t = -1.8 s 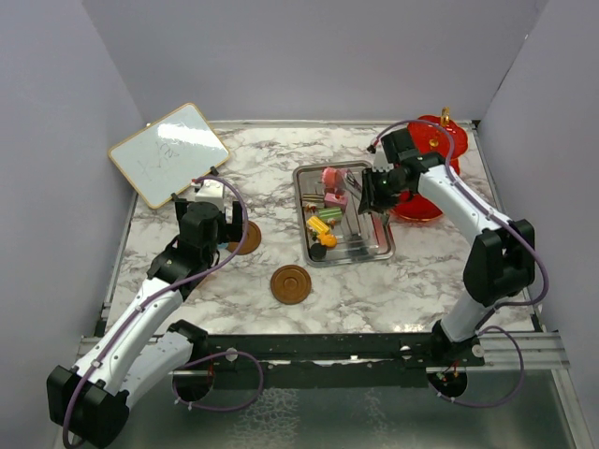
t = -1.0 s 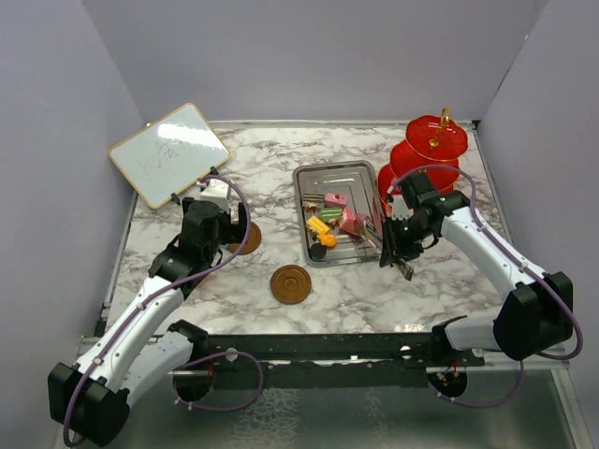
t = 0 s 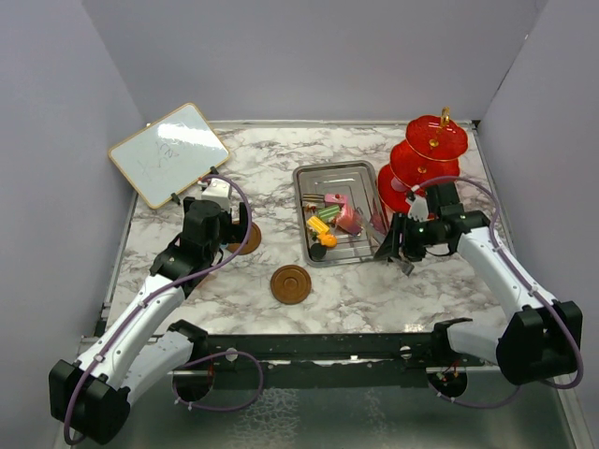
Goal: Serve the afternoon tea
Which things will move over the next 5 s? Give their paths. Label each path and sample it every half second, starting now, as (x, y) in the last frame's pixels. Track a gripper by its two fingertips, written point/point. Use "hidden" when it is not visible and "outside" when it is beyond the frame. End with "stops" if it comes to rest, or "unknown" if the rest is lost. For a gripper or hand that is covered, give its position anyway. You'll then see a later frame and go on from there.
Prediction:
metal tongs: (385, 242) (395, 234) (391, 232) (380, 245) (374, 248) (381, 234) (390, 244) (394, 241) (394, 242) (388, 241) (374, 241)
pink triangular cake slice: (345, 219) (346, 222) (346, 222) (345, 221) (345, 220) (344, 203) (353, 221) (361, 220) (365, 221) (359, 220) (339, 220)
purple cake slice: (357, 221) (358, 223) (358, 223) (357, 223) (356, 221) (355, 200) (363, 217) (371, 216) (374, 217) (367, 215) (347, 214)
robot's right gripper: (377, 255)/(387, 259) (388, 246)/(399, 249) (384, 247)/(395, 250) (371, 258)/(381, 264) (365, 261)/(373, 267) (373, 246)/(378, 248) (386, 260)/(392, 261) (392, 258)/(399, 258) (393, 261)/(401, 259) (399, 260)/(407, 258) (366, 260)/(373, 259)

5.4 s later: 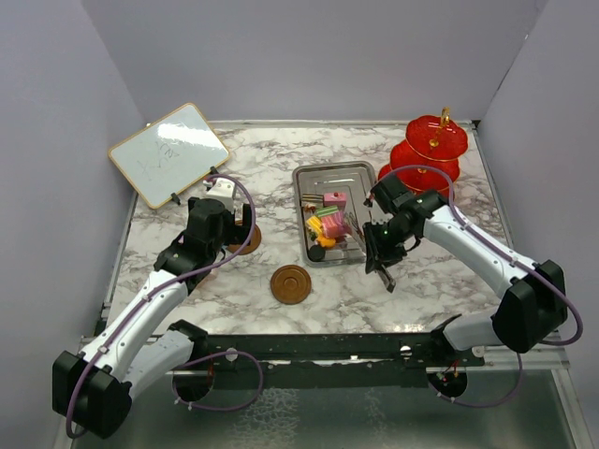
metal tongs: (369, 252) (384, 254) (385, 254) (385, 254) (380, 253) (379, 249) (382, 249) (381, 251) stops
purple cake slice: (341, 224) (360, 227) (363, 228) (365, 228) (364, 230) stops
robot's right gripper: (368, 271)/(374, 270) (384, 272)/(391, 271) (390, 272)/(397, 270) (382, 274)/(393, 272) (376, 271)/(389, 269) (376, 260)/(389, 259) (379, 268)/(392, 267) (378, 269)/(390, 267) (376, 262)/(388, 260) (376, 267)/(390, 266) (376, 269)/(389, 268)

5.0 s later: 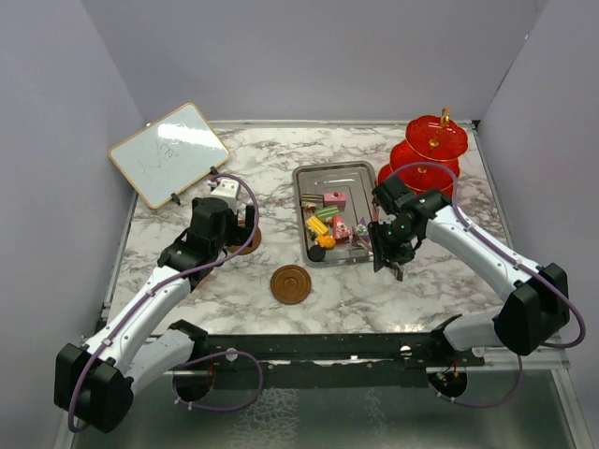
metal tongs: (378, 253) (380, 252) (391, 242) (405, 235) (420, 230) (419, 230) (417, 229) (412, 231) (403, 234) (383, 244) (375, 239)
purple cake slice: (361, 232) (363, 231) (377, 215) (396, 206) (413, 205) (410, 205) (408, 205) (408, 205) (408, 205) hidden hidden
robot's right gripper: (376, 269)/(389, 268) (379, 267)/(389, 266) (388, 257)/(398, 257) (401, 245)/(410, 247) (412, 243)/(422, 245) (411, 241)/(420, 243) (408, 239)/(423, 242) (406, 242)/(420, 246) (396, 248)/(407, 251) (379, 260)/(389, 260) (371, 255)/(385, 253)

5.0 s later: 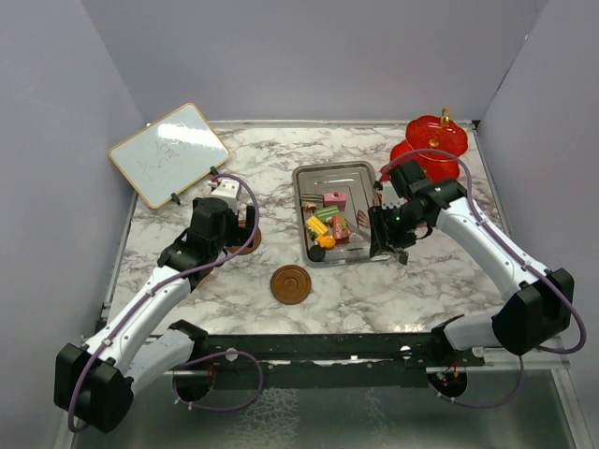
metal tongs: (375, 239) (367, 245) (372, 249) (376, 253) (380, 252) (384, 247) (393, 243) (415, 239) (435, 233) (435, 229) (435, 227)
pink triangular cake slice: (341, 228) (341, 225) (348, 229) (356, 233) (362, 231) (366, 225) (377, 217) (407, 208) (433, 204) stops
robot's right gripper: (371, 255)/(385, 253) (366, 261)/(379, 259) (370, 258)/(380, 257) (379, 272)/(390, 271) (375, 270)/(392, 268) (378, 269)/(390, 268) (387, 258)/(396, 257) (407, 256)/(417, 258) (422, 252)/(432, 255) (426, 241)/(436, 244) (428, 240)/(437, 243)

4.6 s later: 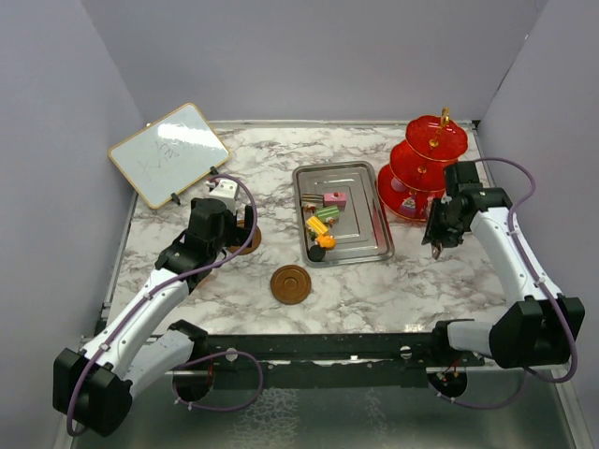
metal tongs: (434, 228) (435, 226) (436, 226) (437, 225) (437, 224) (435, 224) (431, 226) (427, 230) (422, 234) (411, 238) (392, 242)
robot's right gripper: (426, 242)/(435, 245) (428, 239)/(437, 242) (428, 237)/(437, 240) (429, 235)/(438, 238) (429, 233)/(438, 236) (426, 236)/(435, 238) (424, 237)/(436, 240) (423, 236)/(437, 240) (420, 241)/(432, 245) (403, 252)/(413, 255) (386, 257)/(394, 258)

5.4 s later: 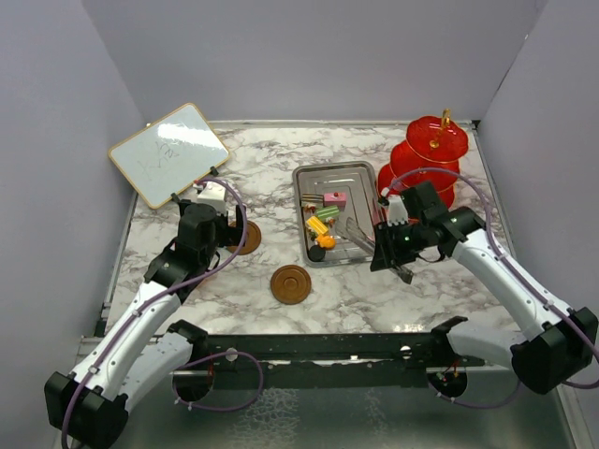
metal tongs: (374, 250) (365, 231) (362, 217) (358, 211) (355, 210) (355, 211) (362, 214) (363, 217) (364, 220) (363, 214) (363, 215)
pink rectangular cake: (335, 199) (335, 199) (335, 199) (335, 199) (335, 199) (336, 199) (346, 195) stops
robot's right gripper: (372, 268)/(381, 265) (361, 247)/(371, 244) (358, 232)/(367, 228) (355, 227)/(367, 220) (358, 228)/(371, 220) (359, 227)/(370, 222) (369, 234)/(377, 231) (369, 235)/(377, 233) (368, 241)/(379, 238) (363, 234)/(374, 230) (365, 231)/(373, 229)

